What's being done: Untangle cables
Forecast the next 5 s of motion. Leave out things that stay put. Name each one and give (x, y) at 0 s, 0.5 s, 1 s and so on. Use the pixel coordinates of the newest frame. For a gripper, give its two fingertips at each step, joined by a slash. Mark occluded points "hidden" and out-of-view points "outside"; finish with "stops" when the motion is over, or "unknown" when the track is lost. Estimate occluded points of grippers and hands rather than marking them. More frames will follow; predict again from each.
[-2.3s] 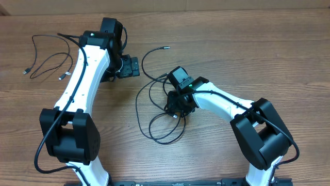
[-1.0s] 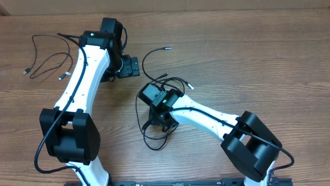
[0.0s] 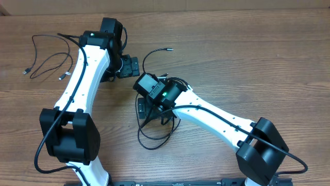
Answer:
robot's left gripper: (110, 79)/(135, 74) (111, 78)/(135, 73) (114, 71)/(138, 66) (148, 92)/(157, 93) (158, 105)/(171, 108) (161, 119)/(171, 122) (156, 119)/(169, 125) (159, 124)/(175, 133) (152, 119)/(169, 130) (153, 114)/(169, 125) (159, 123)/(159, 123)
robot's right gripper: (145, 111)/(171, 109) (181, 90)/(206, 93) (231, 77)/(255, 87) (241, 64)/(263, 77) stops

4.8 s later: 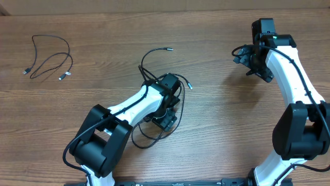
long black cable with silver plugs: (159, 99) (158, 101) (166, 79) (128, 59) (90, 39) (56, 47) (47, 65) (48, 73) (52, 82) (59, 93) (57, 91)
robot's left gripper: (152, 117)/(168, 128) (159, 124)/(159, 124) (166, 94)/(166, 95) (153, 31)/(153, 31) (90, 13)/(90, 13) (38, 30)/(38, 30) (35, 53)/(35, 53) (51, 70)/(51, 70) (45, 79)/(63, 73) (50, 75)/(69, 66) (62, 98)/(80, 88)

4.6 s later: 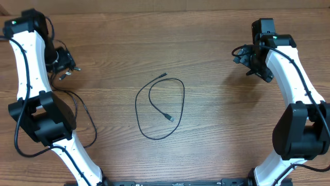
long black cable with silver plugs: (61, 95) (56, 89) (51, 84) (43, 78) (42, 80) (41, 83) stops
robot's left gripper: (53, 80)/(72, 71) (62, 98)/(78, 89) (62, 90)/(62, 90) (30, 74)/(39, 70) (51, 88)/(71, 78) (105, 87)/(120, 78) (150, 96)/(169, 95) (173, 112)/(194, 114) (181, 120)/(204, 123) (188, 125)/(212, 129) (190, 119)/(213, 123)

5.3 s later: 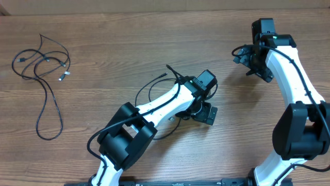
robot's left gripper: (188, 117)/(211, 122) (195, 111)/(195, 111) (172, 91)/(178, 91) (154, 102)/(162, 101) (157, 107)/(157, 107) (147, 96)/(147, 96) (136, 104)/(136, 104) (127, 105)/(138, 104) (127, 99)/(139, 98) (133, 101)/(140, 100) (135, 101)/(141, 100)

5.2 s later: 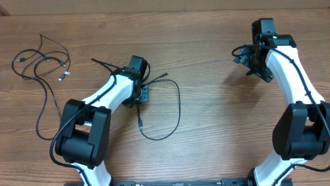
long black cable with silver plugs: (40, 84) (40, 84) (40, 84) (40, 84) (40, 84) (40, 84) (40, 85) (34, 92) stops
black USB cable: (156, 106) (163, 107) (142, 67) (101, 50) (75, 61) (68, 79) (61, 94) (57, 100) (58, 105) stops
robot's left gripper: (138, 100)/(138, 100) (146, 100)/(146, 100) (133, 64)/(134, 64) (85, 51)/(85, 50) (60, 65)/(60, 64) (59, 91)/(59, 91) (46, 103)/(46, 103) (32, 113)/(33, 112) (29, 120)/(39, 100) (52, 106)/(68, 86) (86, 93)/(107, 81)

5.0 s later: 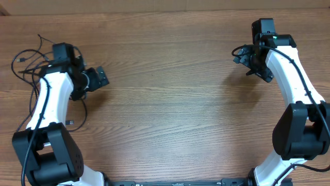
robot's left gripper: (86, 93)/(107, 81) (93, 94)/(115, 83) (93, 94)/(115, 83) (93, 94)/(115, 84) (84, 83)/(108, 72) (73, 79)/(100, 69) (76, 83)/(102, 73) (78, 106)/(105, 98) (85, 129)/(111, 120) (89, 135)/(114, 126) (85, 135)/(111, 127)

